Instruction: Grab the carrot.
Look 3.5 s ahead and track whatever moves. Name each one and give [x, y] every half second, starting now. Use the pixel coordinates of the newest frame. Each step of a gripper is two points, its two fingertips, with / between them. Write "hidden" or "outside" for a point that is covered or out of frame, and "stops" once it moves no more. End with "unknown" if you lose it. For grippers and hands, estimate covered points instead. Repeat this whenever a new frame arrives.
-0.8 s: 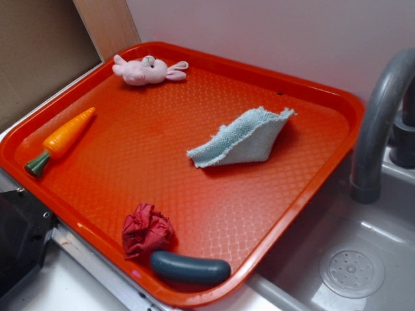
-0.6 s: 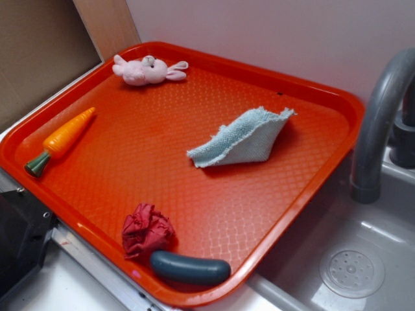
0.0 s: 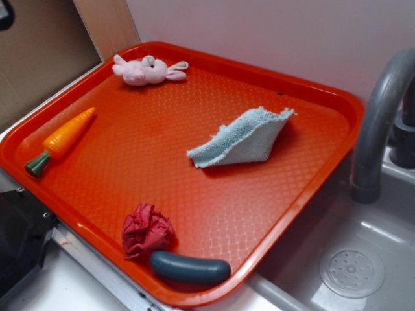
orange toy carrot: [62, 140] [62, 140] [62, 140] [62, 140] [62, 140] [64, 142] [61, 132] [51, 105]
robot's right gripper: outside/[4, 17] outside/[25, 40] [27, 67]/[57, 75] [48, 100]/[78, 115] [62, 120]/[91, 139] [68, 124]/[91, 141] [71, 131]/[88, 142] [64, 94]/[81, 106]

